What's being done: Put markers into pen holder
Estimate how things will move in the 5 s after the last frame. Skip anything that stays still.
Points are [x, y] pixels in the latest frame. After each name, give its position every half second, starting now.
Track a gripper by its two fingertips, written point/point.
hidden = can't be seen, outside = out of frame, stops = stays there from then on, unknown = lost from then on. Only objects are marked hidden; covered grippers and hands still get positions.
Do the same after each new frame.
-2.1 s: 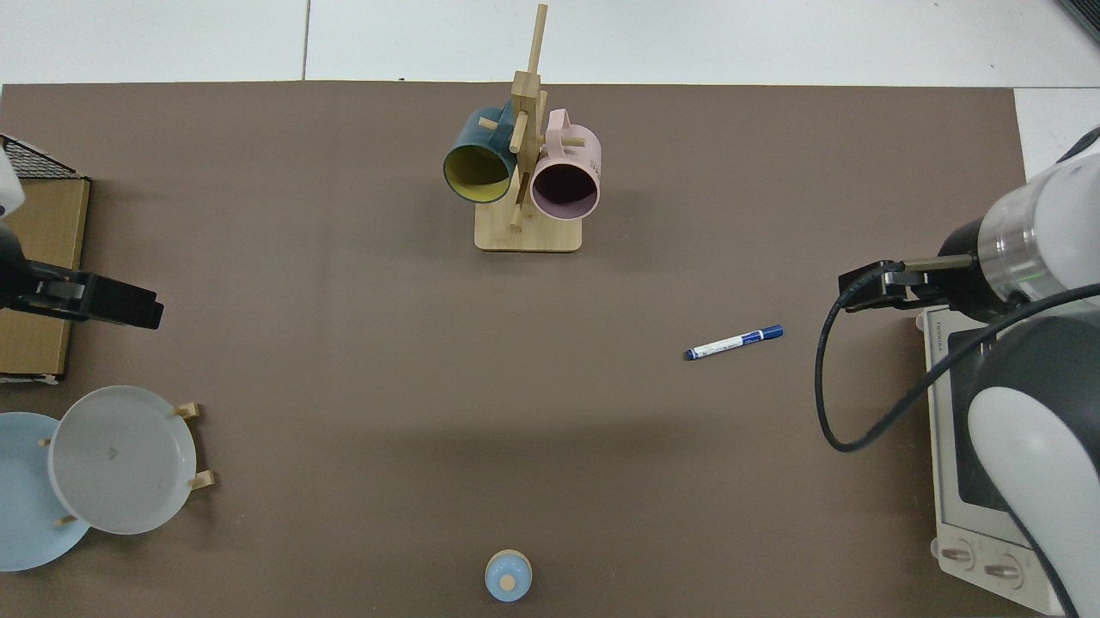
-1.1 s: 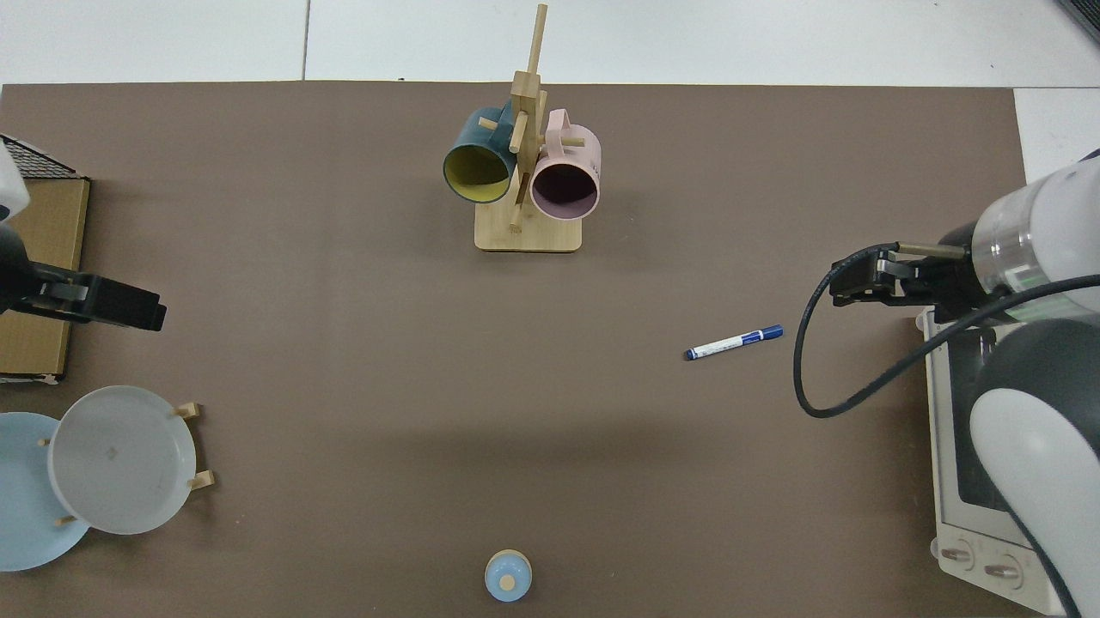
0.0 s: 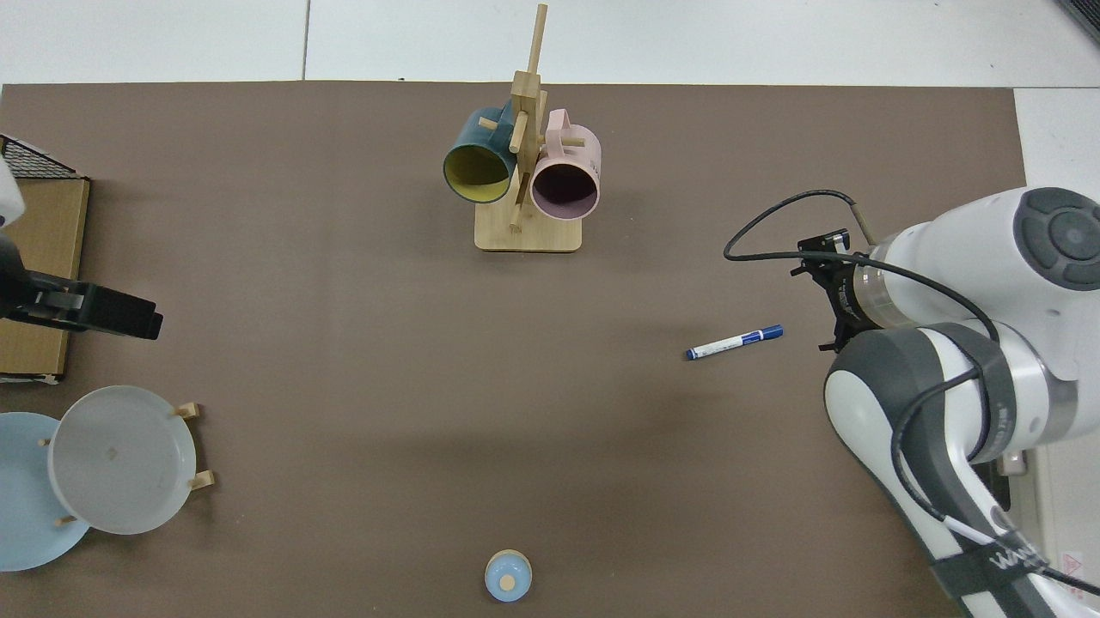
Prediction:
blue and white marker: [734, 342] [734, 342] [734, 342] [734, 342] [734, 342] [734, 342] [734, 342] [737, 341] [745, 340] [770, 331] [745, 330]
robot's left gripper: [152, 328]/[51, 313] [153, 335]/[53, 320] [152, 339]/[53, 324] [152, 339]/[52, 324] [153, 340]/[53, 325] [156, 346]/[57, 330] [160, 352]/[61, 336] [167, 355]/[69, 338] [181, 357]/[82, 338] [183, 358]/[85, 338] [193, 361]/[95, 339]
robot's right gripper: [825, 342]/[799, 274] [802, 355]/[781, 292] [774, 358]/[753, 299] [741, 361]/[721, 305] [749, 367]/[731, 312] [752, 369]/[734, 314] [751, 363]/[736, 318] [746, 344]/[742, 332] [754, 342]/[751, 330] [781, 335]/[776, 322] [761, 331]/[755, 316]

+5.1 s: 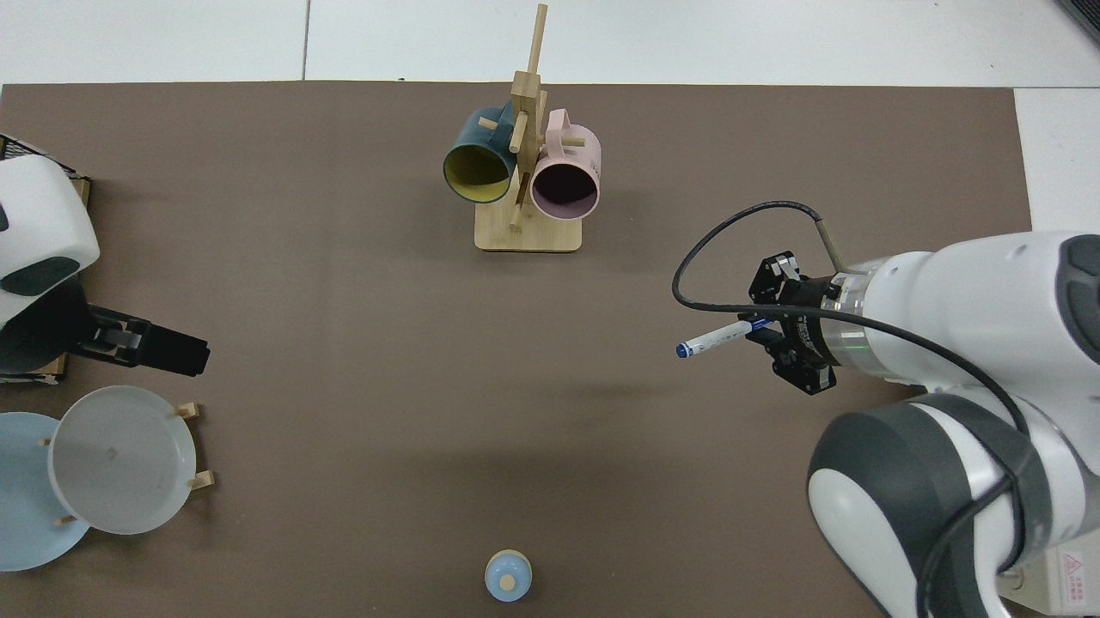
blue and white marker: [741, 330] [686, 363] [616, 380] [569, 390] [523, 405] [509, 400] stops
robot's left gripper: [198, 361]/[100, 339] [224, 366]/[128, 340] [374, 406]/[292, 351] [408, 415]/[370, 326] [460, 430]/[436, 348] [470, 437]/[448, 359] [513, 450]/[494, 381] [523, 426]/[509, 382] stops
robot's right gripper: [755, 333]/[749, 317] [700, 368]/[694, 351] [630, 390]/[626, 371] [587, 399]/[583, 379] [541, 413]/[536, 395] [538, 401]/[533, 383] [536, 386]/[530, 368] [544, 386]/[538, 369] [541, 390]/[534, 372] [549, 401]/[541, 384] [554, 405]/[546, 388]

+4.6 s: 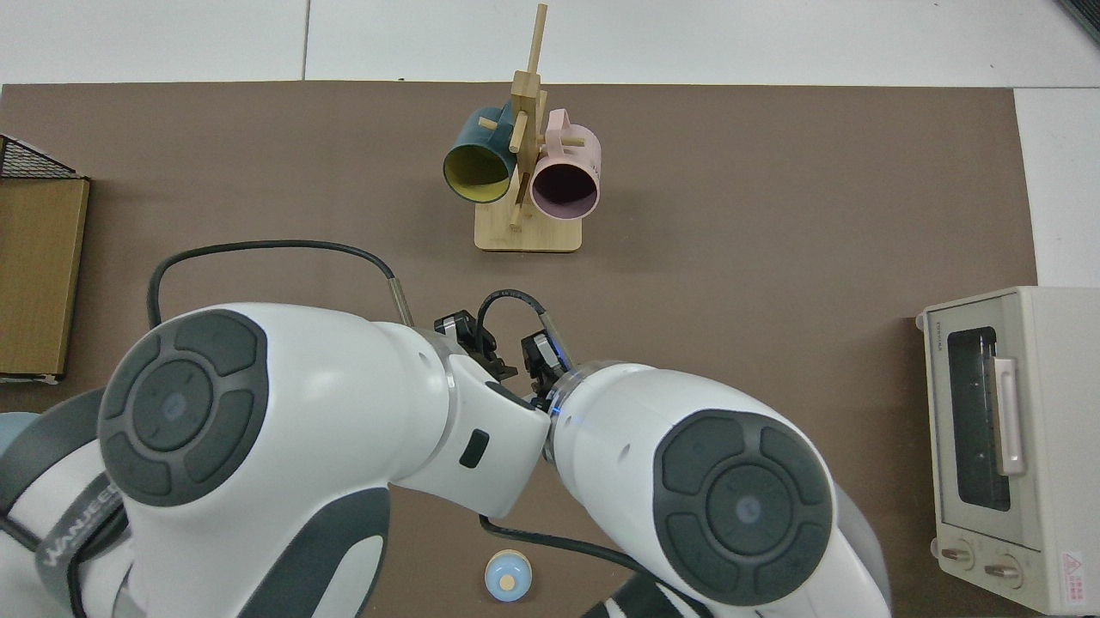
blue and white marker: [505, 400] [507, 400] [517, 401] [522, 402] [523, 400] [528, 394] [533, 385] [520, 374] [468, 354] [335, 337] [166, 312]
robot's left gripper: [523, 420]/[510, 377] [524, 422]/[511, 378] [529, 420]/[521, 393] [528, 415]/[522, 397] [526, 413]/[520, 395] [522, 409]/[516, 392] [516, 405]/[510, 387] [505, 397]/[499, 380] [458, 374]/[451, 357] [313, 368]/[303, 351] [113, 340]/[105, 320]
robot's right gripper: [551, 404]/[543, 387] [554, 405]/[546, 388] [563, 398]/[555, 381] [565, 398]/[557, 381] [574, 416]/[551, 369] [600, 429]/[561, 344] [684, 411]/[632, 331] [792, 368]/[713, 315] [905, 324]/[814, 310] [935, 309]/[845, 312] [941, 308]/[851, 319]

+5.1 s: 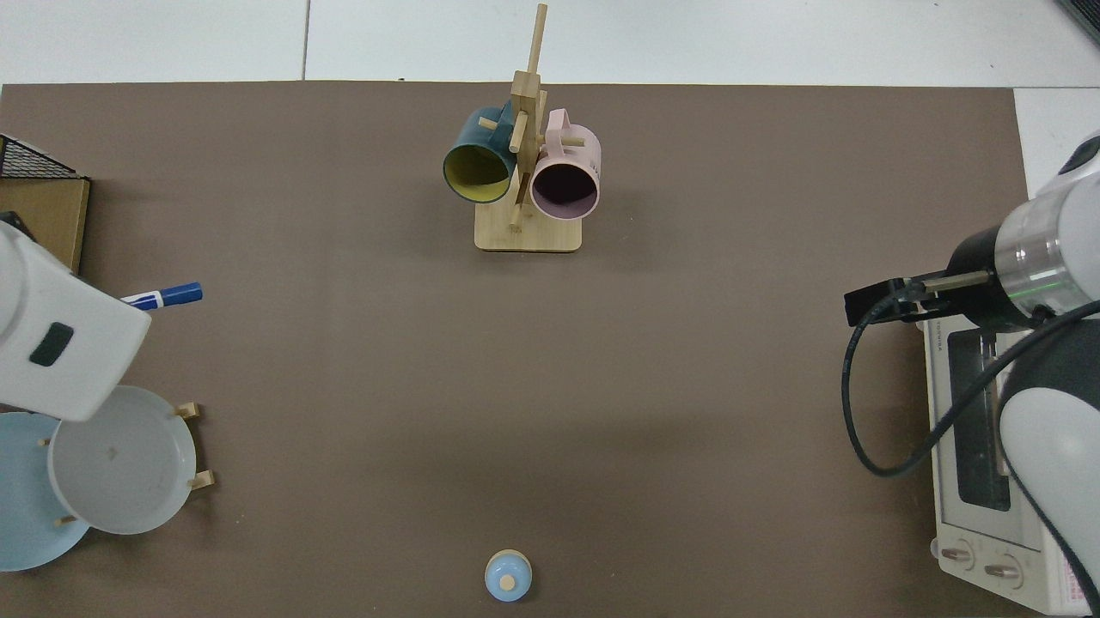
blue and white marker: [122, 306] [43, 288] [0, 278] hidden hidden hidden hidden hidden hidden hidden hidden
robot's left gripper: [73, 334]/[65, 314] outside outside outside outside outside outside outside outside outside outside

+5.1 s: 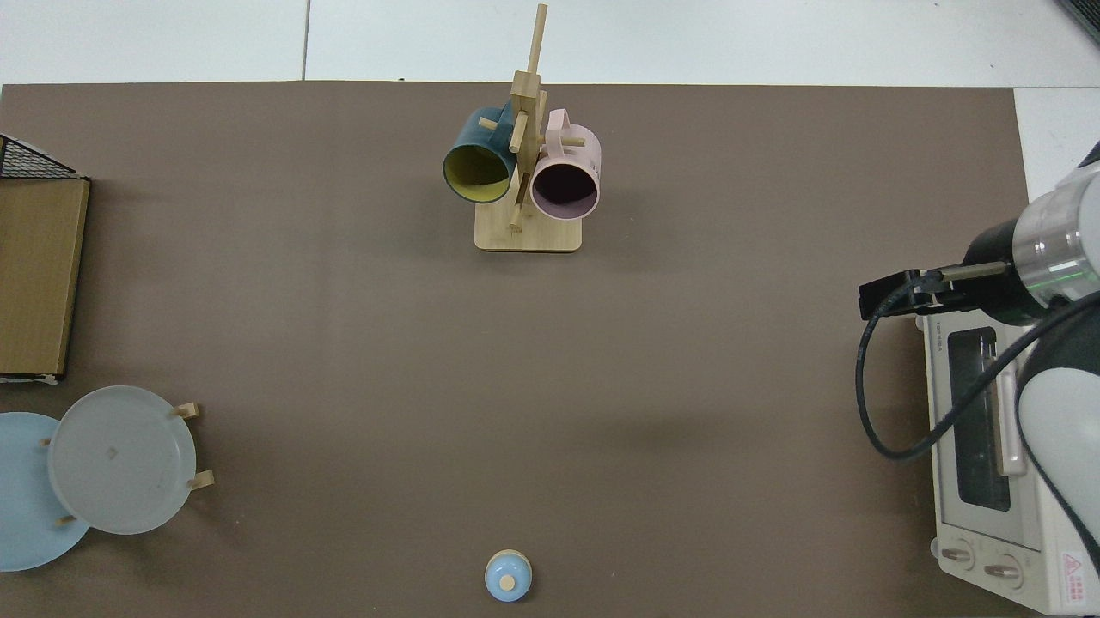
robot's left gripper: outside outside outside outside outside outside [84, 357]/outside [191, 353]/[98, 329] [189, 351]/[95, 331] [188, 333]/[93, 312] [184, 316]/[89, 295]

